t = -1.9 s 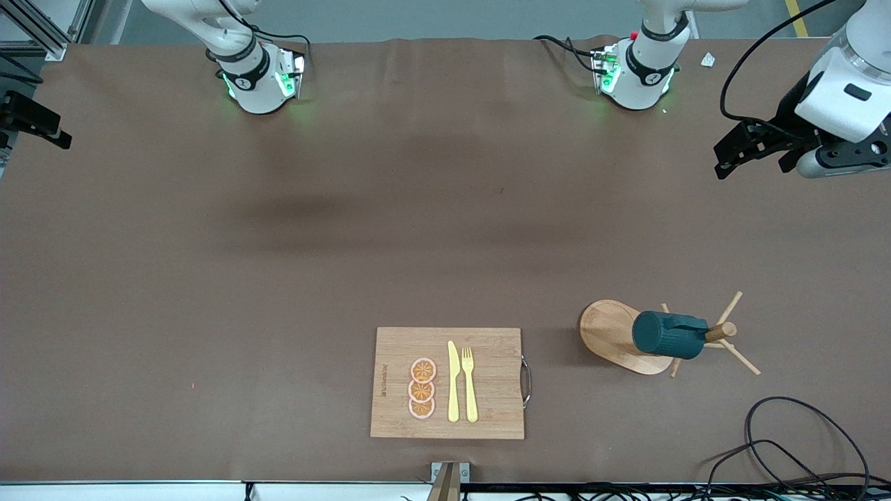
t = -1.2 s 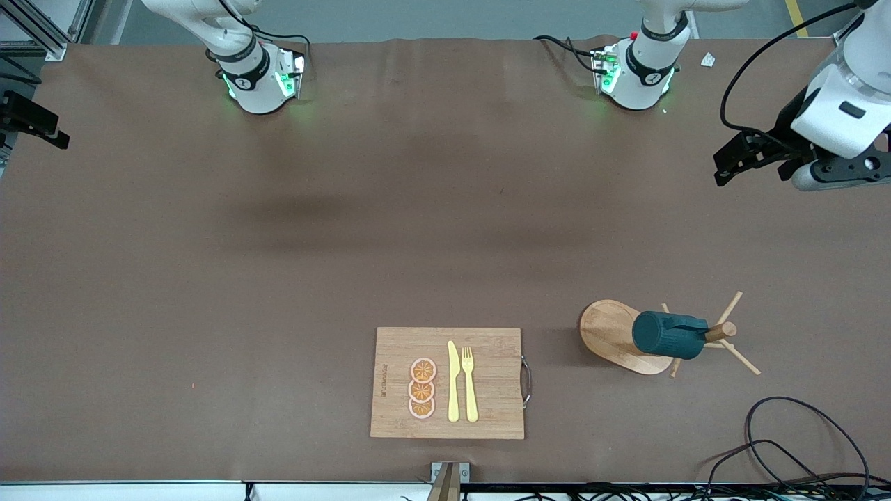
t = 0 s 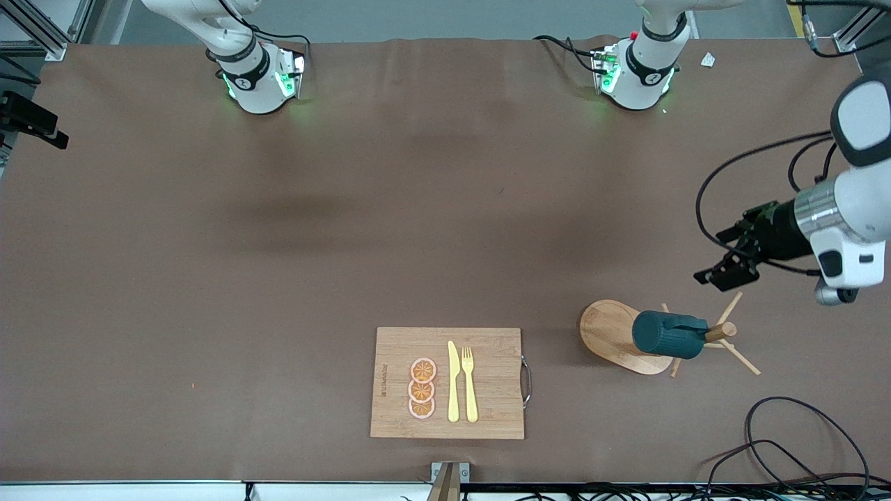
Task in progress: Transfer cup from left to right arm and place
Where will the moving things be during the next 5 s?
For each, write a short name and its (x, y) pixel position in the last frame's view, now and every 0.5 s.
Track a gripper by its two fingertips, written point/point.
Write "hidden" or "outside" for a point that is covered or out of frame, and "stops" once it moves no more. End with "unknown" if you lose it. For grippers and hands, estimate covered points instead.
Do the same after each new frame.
dark teal cup: (670, 334) (670, 334) (670, 334) (669, 335) (669, 336) (667, 335) (664, 331) (646, 323) (569, 303) (493, 283) (424, 264)
robot's left gripper: (699, 278)/(719, 240) (685, 322)/(697, 280) (673, 335)/(680, 291) (669, 347)/(673, 304) (666, 359)/(669, 317) (664, 359)/(666, 320) (662, 359)/(665, 322) (657, 343)/(659, 304) (597, 318)/(605, 281) (485, 284)/(514, 263) (393, 252)/(433, 249)

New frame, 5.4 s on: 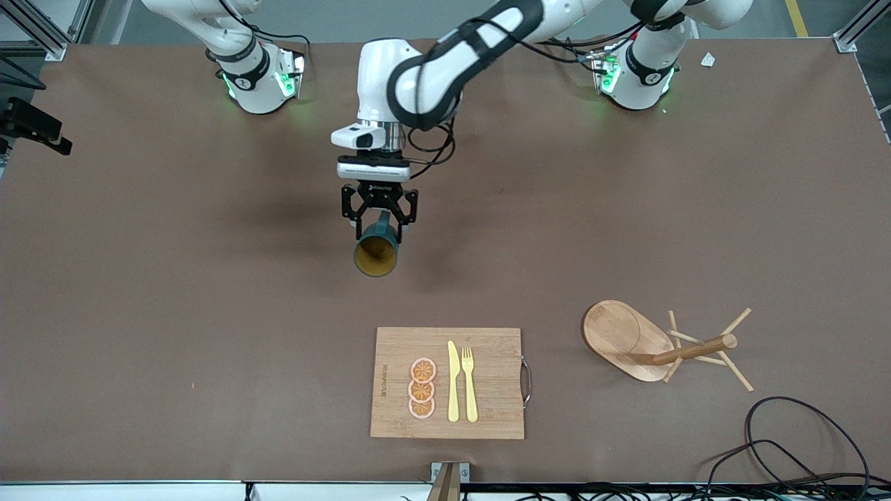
dark teal cup: (377, 249) (374, 241) (387, 239) (390, 235) (390, 235) (390, 235) (390, 235) (390, 235) (390, 235) (390, 235) (377, 234)
robot's left gripper: (360, 239)/(397, 242) (361, 237)/(393, 241) (374, 236)/(404, 238) (374, 233)/(406, 235) (370, 215)/(406, 212) (372, 206)/(413, 198) (465, 251)/(517, 247) (618, 256)/(677, 257) (730, 243)/(788, 236) (748, 222)/(803, 213) (743, 182)/(806, 178)
robot's right gripper: (8, 149)/(68, 150) (11, 153)/(70, 155) (37, 190)/(91, 192) (52, 210)/(104, 212) (84, 214)/(135, 220) (160, 225)/(204, 238) (248, 226)/(285, 243) (334, 203)/(368, 220) (358, 210)/(391, 224) (369, 219)/(390, 227) (360, 230)/(362, 230)

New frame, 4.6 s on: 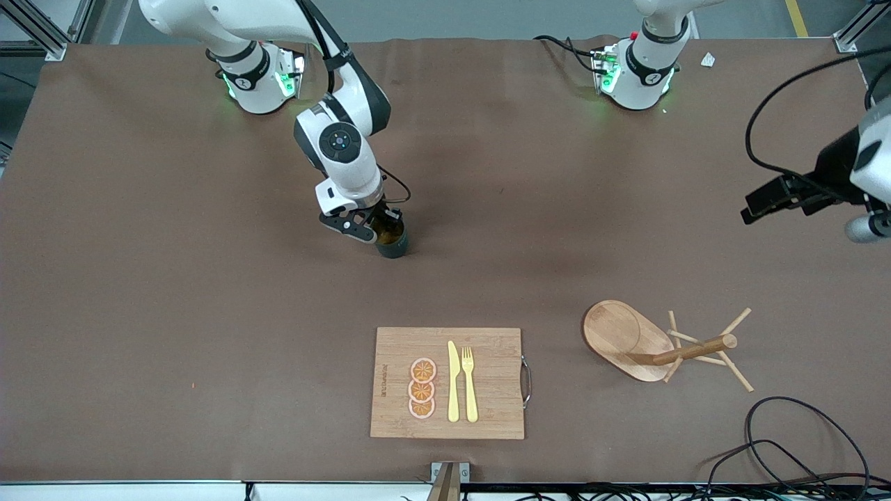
dark teal cup: (390, 235) (372, 234) (299, 248) (233, 250) (197, 253) stops
robot's left gripper: (746, 218)/(802, 210) (745, 180)/(808, 177) (746, 156)/(809, 154) (747, 156)/(810, 153) (747, 159)/(809, 156) (746, 161)/(807, 158) (746, 161)/(807, 158) (745, 162)/(807, 159) (745, 169)/(807, 166) stops
robot's right gripper: (370, 220)/(388, 227) (356, 232)/(358, 232) (285, 257)/(286, 256) (214, 264)/(215, 262) (180, 267)/(180, 266) (181, 264)/(182, 263) (179, 268)/(188, 252) (152, 257)/(181, 227) (94, 226)/(141, 210) (68, 201)/(120, 190) (30, 192)/(88, 187)

